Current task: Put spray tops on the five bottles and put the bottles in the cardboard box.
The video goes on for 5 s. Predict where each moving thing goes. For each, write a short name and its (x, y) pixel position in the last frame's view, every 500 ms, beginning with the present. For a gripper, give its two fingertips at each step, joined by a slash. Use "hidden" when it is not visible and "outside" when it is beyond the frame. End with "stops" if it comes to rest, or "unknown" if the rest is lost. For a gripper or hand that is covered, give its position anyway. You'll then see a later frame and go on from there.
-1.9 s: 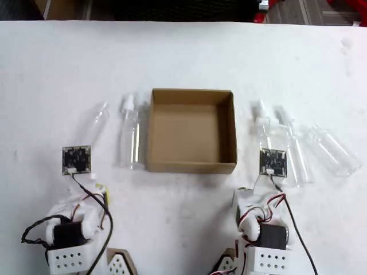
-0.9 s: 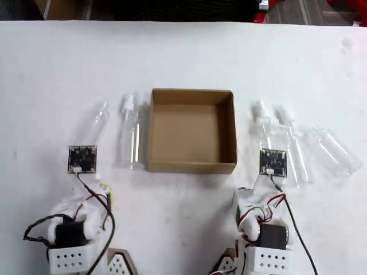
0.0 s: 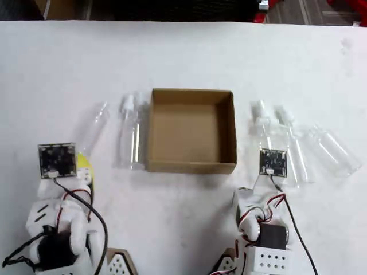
clear plastic bottle: (92, 131) (92, 131) (92, 131) (92, 131) (92, 131) hidden (85, 112) (106, 99) (128, 110) (148, 90) (159, 87)
left gripper: (73, 154)/(79, 152) (67, 122)/(87, 124) (79, 102)/(107, 110) (91, 94)/(120, 105) (91, 101)/(118, 112) (94, 104)/(109, 112) (93, 90)/(106, 96) (106, 58)/(121, 62) (136, 64)/(151, 67) (142, 50)/(157, 52) (159, 56)/(173, 58)

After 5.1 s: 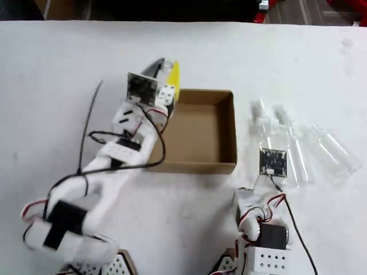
clear plastic bottle: (161, 88) (164, 99) (164, 99) (165, 100) (164, 102) stops
left gripper: (163, 58)/(177, 60) (167, 72)/(178, 74) (167, 71)/(179, 74) (167, 70)/(181, 74) (162, 66)/(180, 70) (153, 67)/(175, 72) (128, 92)/(151, 95) (103, 116)/(127, 119) (111, 116)/(134, 118) (119, 115)/(142, 117) (120, 117)/(136, 119)

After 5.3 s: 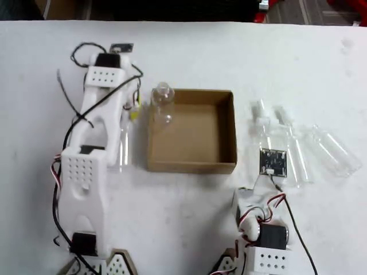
clear plastic bottle: (122, 143) (128, 135) (139, 129) (156, 125) (159, 131) (163, 137) (165, 140) (166, 143) stops
left gripper: (120, 118)/(133, 120) (125, 99)/(139, 100) (135, 89)/(151, 92) (152, 95)/(167, 101) (158, 105)/(172, 111) (163, 115)/(177, 120) (164, 119)/(176, 124) (165, 121)/(191, 133) (160, 116)/(193, 131) (134, 114)/(170, 125) (107, 134)/(142, 138)

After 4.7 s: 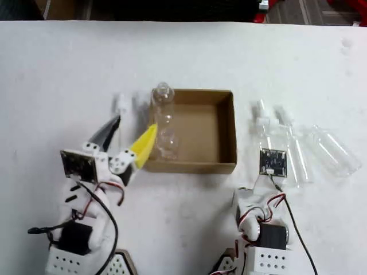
left gripper: (120, 115)/(157, 123) (98, 147)/(132, 147) (93, 168)/(125, 167) (94, 175)/(119, 174) (93, 178)/(106, 177) (92, 179)/(99, 179) stops
right gripper: (243, 188)/(250, 190) (249, 185)/(256, 186) (253, 184)/(260, 186) (252, 184)/(259, 185) (272, 169)/(278, 172) (291, 152)/(296, 155) (286, 142)/(292, 144) (282, 133)/(287, 134) (275, 116)/(283, 117) (253, 131)/(270, 131) (252, 137)/(274, 134)

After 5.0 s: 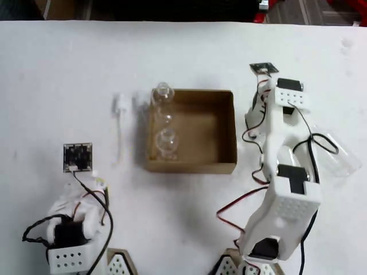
clear plastic bottle: (264, 156) (264, 156) (264, 156) (264, 156) (264, 156) (263, 156) (266, 140) (250, 124) (217, 92) (217, 95) (219, 99)
right gripper: (252, 137)/(274, 134) (250, 138)/(273, 133) (248, 139)/(272, 132) (245, 143)/(270, 135) (245, 144)/(269, 136) (245, 148)/(262, 141) (246, 119)/(261, 114) (236, 93)/(249, 90) (216, 67)/(229, 65) (216, 72)/(228, 71) (217, 78)/(229, 76)

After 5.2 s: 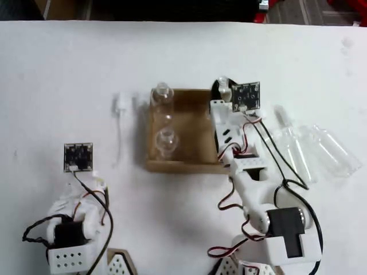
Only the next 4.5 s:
clear plastic bottle: (296, 158) (296, 158) (296, 158) (296, 158) (296, 158) (296, 158) (296, 158) (309, 149) (290, 138) (251, 125)
right gripper: (218, 80)/(229, 78) (222, 78)/(244, 76) (249, 97)/(271, 95) (275, 116)/(297, 115) (290, 130)/(310, 128) (287, 136)/(305, 133) (283, 143)/(299, 138) (294, 125)/(309, 122) (279, 109)/(294, 106) (248, 93)/(262, 91)

